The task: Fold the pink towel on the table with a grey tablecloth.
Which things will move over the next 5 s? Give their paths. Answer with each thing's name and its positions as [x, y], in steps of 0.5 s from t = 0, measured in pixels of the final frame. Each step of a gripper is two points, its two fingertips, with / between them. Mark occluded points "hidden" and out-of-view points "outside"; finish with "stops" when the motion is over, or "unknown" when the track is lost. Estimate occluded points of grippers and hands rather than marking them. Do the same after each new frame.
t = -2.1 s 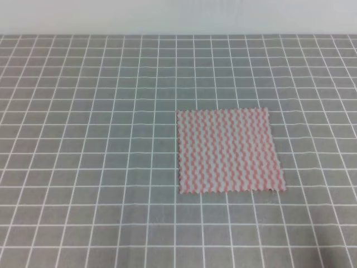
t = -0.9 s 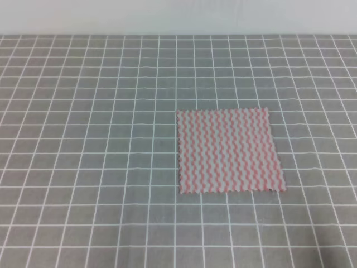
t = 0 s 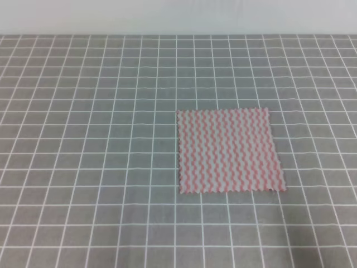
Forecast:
pink zigzag towel: [228, 151] [228, 151] [228, 151] [228, 151] [228, 151] [228, 151] [228, 151] [228, 151] [228, 151] [227, 150] [220, 143]
left gripper: outside outside outside outside outside [62, 165]/[61, 144] [119, 156]/[122, 143] [154, 154]/[159, 145] [157, 162]/[163, 153] [153, 170]/[159, 162] [183, 194]/[191, 175]
right gripper: outside outside outside outside outside [314, 153]/[325, 169] [283, 159]/[297, 173] [262, 165]/[278, 180] [254, 173]/[270, 189] [250, 162]/[271, 176] [242, 127]/[263, 139]

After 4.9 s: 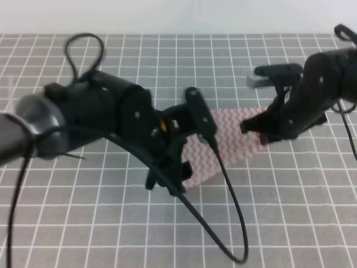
pink zigzag towel: [220, 143] [220, 140] [220, 137] [222, 133] [223, 129] [225, 125] [225, 124] [226, 123] stops
left gripper: [182, 192]/[190, 172] [189, 203]/[199, 185] [192, 193]/[197, 180] [192, 174]/[197, 163] [192, 155]/[197, 147] [193, 139]/[198, 134] [194, 138]/[198, 133] [193, 137]/[197, 132] [183, 133]/[189, 128] [180, 124]/[184, 119] [199, 137]/[205, 131]
right gripper: [243, 130]/[263, 142] [240, 118]/[261, 128] [240, 118]/[261, 127] [240, 114]/[261, 123] [240, 111]/[261, 119] [240, 108]/[261, 115] [243, 109]/[263, 116] [245, 109]/[264, 116] [241, 106]/[259, 114] [250, 101]/[266, 111] [252, 107]/[263, 121]

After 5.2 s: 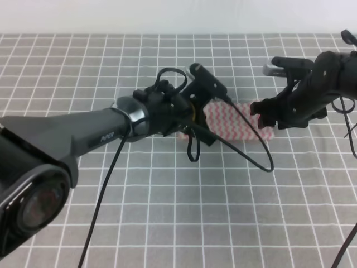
pink zigzag towel: [224, 121] [224, 121] [224, 121] [218, 121] [212, 122] [205, 122] [201, 122] stops
left gripper: [209, 145]/[216, 138] [206, 149]/[211, 143] [206, 149]/[211, 143] [191, 124]/[197, 118] [177, 99]/[182, 93] [161, 82]/[166, 75] [149, 78]/[155, 71] [150, 79]/[156, 71] [156, 80]/[162, 72] [156, 74]/[162, 67] [110, 61]/[116, 49]
right gripper: [252, 111]/[261, 126] [250, 114]/[259, 131] [249, 116]/[264, 133] [236, 110]/[249, 125] [222, 104]/[234, 118] [201, 101]/[213, 114] [179, 107]/[191, 121] [173, 114]/[182, 128] [169, 114]/[173, 130] [177, 82]/[184, 94] [218, 44]/[238, 61]

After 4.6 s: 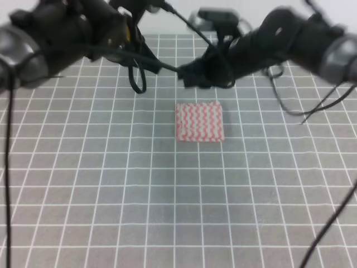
left gripper: [156, 73]/[161, 65] [99, 58]/[104, 45] outside outside outside outside outside outside outside outside outside
right gripper: [179, 74]/[187, 85] [228, 37]/[251, 55] outside outside outside [354, 120]/[356, 126] [354, 130]/[355, 139] outside outside outside outside

